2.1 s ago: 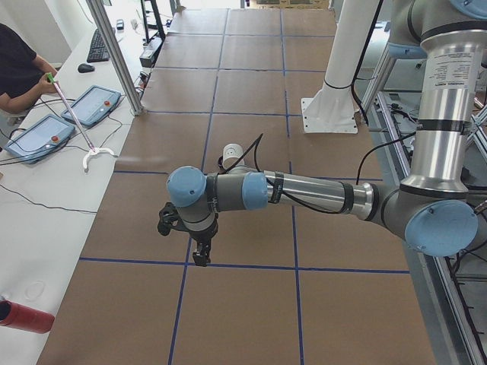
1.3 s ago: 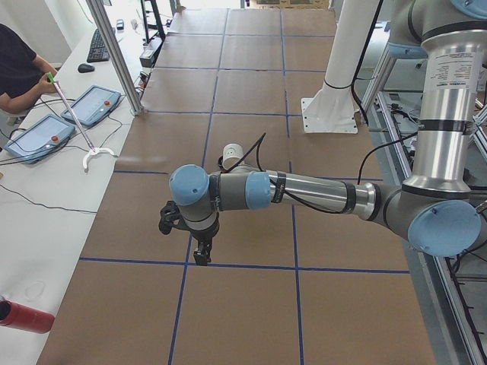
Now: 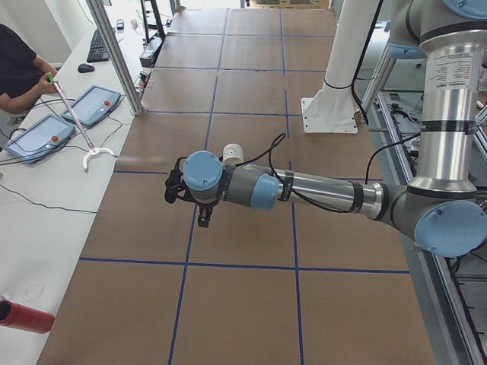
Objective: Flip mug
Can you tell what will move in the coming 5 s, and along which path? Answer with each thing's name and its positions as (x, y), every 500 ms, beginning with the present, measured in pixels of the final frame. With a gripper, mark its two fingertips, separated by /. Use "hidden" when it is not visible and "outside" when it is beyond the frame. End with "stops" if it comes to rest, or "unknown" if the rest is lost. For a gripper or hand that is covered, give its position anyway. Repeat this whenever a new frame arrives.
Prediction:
white mug with black handle: (232, 157) (232, 157) (232, 157) (232, 157) (232, 157) (232, 157) (232, 156) (231, 155) (228, 145) (225, 133) (222, 121)
robot's left gripper: (206, 210)/(211, 184) (213, 193)/(215, 169) (217, 184)/(217, 162) (213, 167)/(213, 146) (219, 162)/(217, 142) (232, 163)/(228, 145) (234, 160)/(230, 142) (232, 156)/(229, 139) (230, 148)/(229, 141) (230, 136)/(230, 135) (222, 120)/(222, 119)

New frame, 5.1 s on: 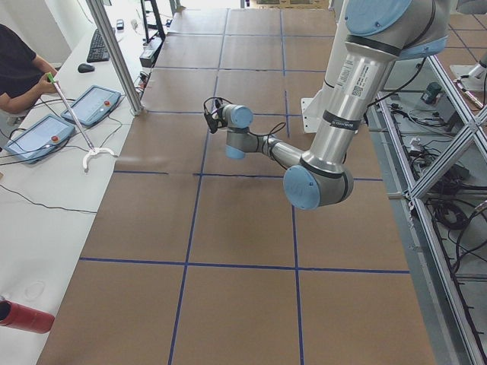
white mug with black handle: (221, 117) (218, 104) (222, 103) (230, 107) (236, 108) stops
robot's left gripper: (219, 113)/(218, 112) (214, 97)/(214, 96) (219, 97)/(218, 96) (226, 103)/(226, 103) (232, 103)/(232, 102) (234, 103)/(234, 103) (235, 104)/(234, 103) (236, 104)/(230, 96) (229, 94)/(224, 82) (206, 117)/(209, 104) (178, 186)/(192, 169)

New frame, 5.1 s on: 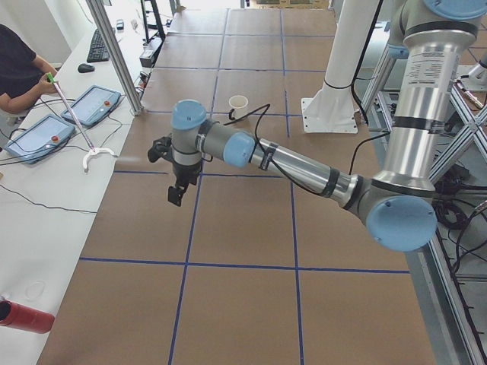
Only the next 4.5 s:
robot's left gripper: (178, 209)/(193, 190) (191, 259)/(205, 232) (201, 273)/(213, 244) (204, 254)/(212, 226) (206, 252)/(214, 225) (207, 251)/(215, 224) (207, 250)/(215, 223) (215, 250)/(222, 223) (215, 254)/(222, 227) (224, 264)/(228, 236)

